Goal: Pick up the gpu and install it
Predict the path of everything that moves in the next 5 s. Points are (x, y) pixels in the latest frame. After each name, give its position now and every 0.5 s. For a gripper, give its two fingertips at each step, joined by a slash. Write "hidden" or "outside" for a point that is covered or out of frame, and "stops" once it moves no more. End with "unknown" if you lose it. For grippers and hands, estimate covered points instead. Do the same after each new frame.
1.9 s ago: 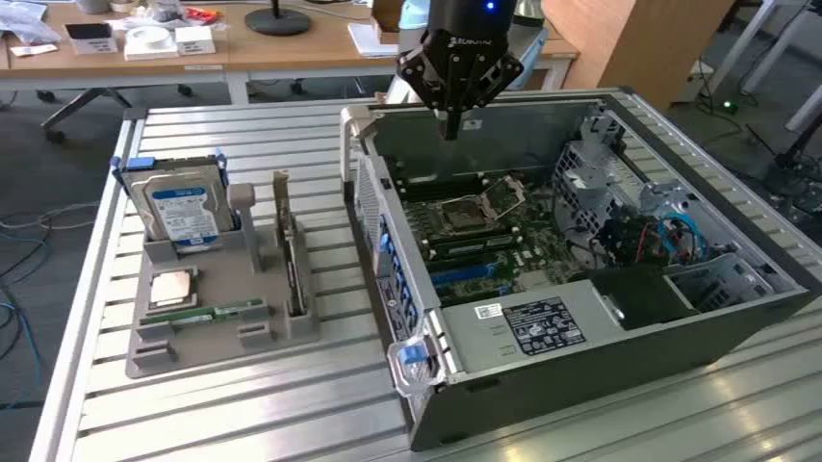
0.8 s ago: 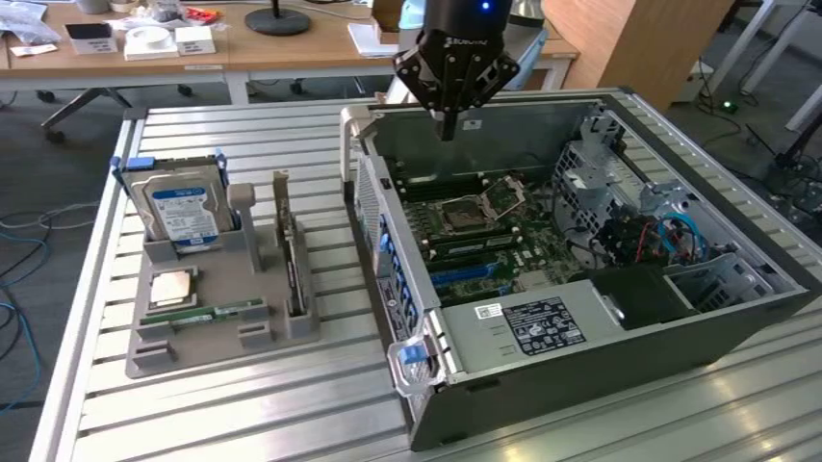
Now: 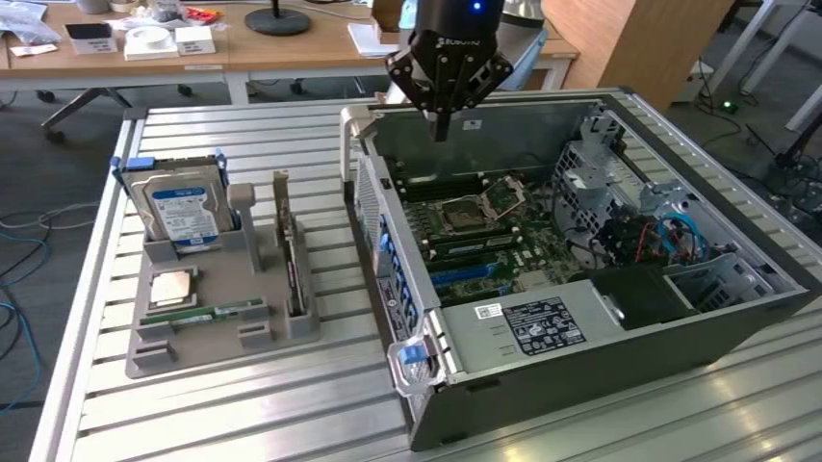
gripper: (438, 137)/(437, 137) (433, 137)/(433, 137) (429, 138)/(428, 138) (424, 138)/(423, 138) (419, 139)/(419, 139) (415, 139)/(415, 139) (411, 140)/(410, 140) (407, 140)/(406, 140) (403, 141)/(402, 141) (399, 141)/(398, 141) (395, 141)/(394, 141)

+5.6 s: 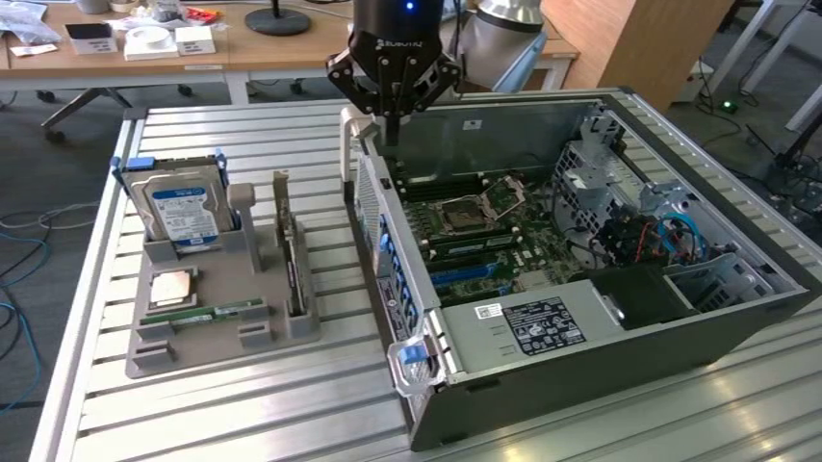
gripper: (390, 142)/(389, 142) (384, 143)/(384, 143) (379, 143)/(378, 143) (374, 144)/(373, 144) (369, 144)/(368, 144) (363, 145)/(363, 145) (357, 145)/(357, 145) (352, 146)/(351, 146) (345, 147)/(345, 147) (339, 147)/(338, 147) (332, 148)/(332, 148)

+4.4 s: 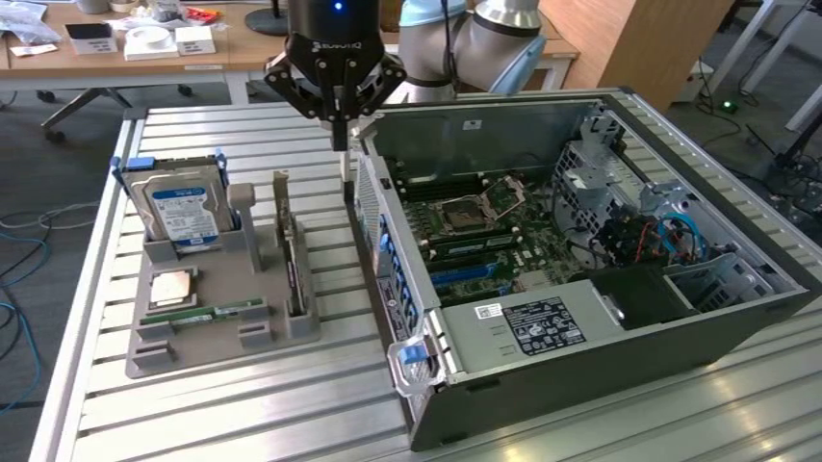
gripper: (340, 147)/(339, 147) (333, 148)/(333, 148) (327, 149)/(326, 149) (324, 149)/(323, 149) (319, 150)/(318, 150) (308, 151)/(307, 151) (294, 152)/(293, 152) (281, 154)/(281, 154) (274, 155)/(273, 155) stops

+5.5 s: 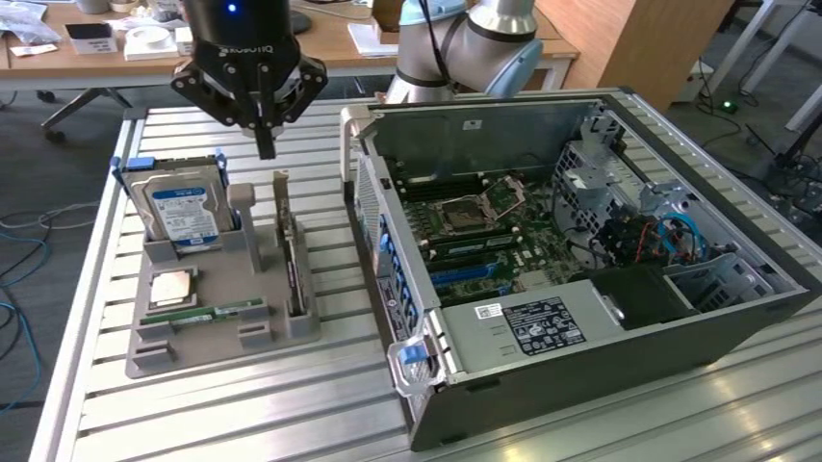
gripper: (269, 156)/(269, 156) (269, 159)/(268, 159) (267, 163)/(266, 163) (265, 166)/(264, 166) (264, 167)/(263, 168) (263, 168)/(262, 168) (263, 168)/(262, 168) (263, 168)/(262, 168) (269, 168)/(256, 169) (279, 167)/(246, 169) (279, 167)/(245, 169)

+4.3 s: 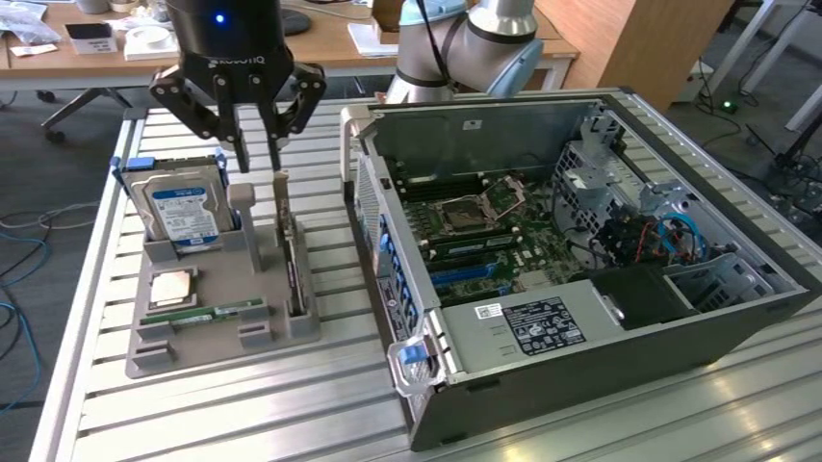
gripper: (276, 167)/(249, 169) (279, 167)/(245, 169) (280, 167)/(246, 169) (280, 171)/(247, 174) (281, 176)/(248, 178) (282, 179)/(248, 181) (282, 181)/(249, 183) (282, 182)/(249, 185) (283, 186)/(250, 188) (283, 191)/(251, 194) (284, 196)/(252, 198)

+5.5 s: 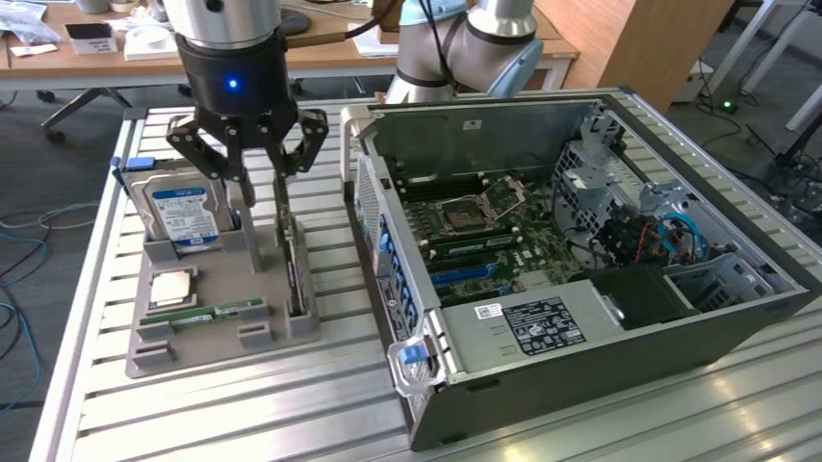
gripper: (285, 201)/(253, 203) (286, 207)/(255, 209) (287, 212)/(256, 215) (288, 217)/(258, 220) (288, 217)/(258, 220) (291, 217)/(261, 220) (295, 218)/(265, 221) (296, 221)/(266, 223) stops

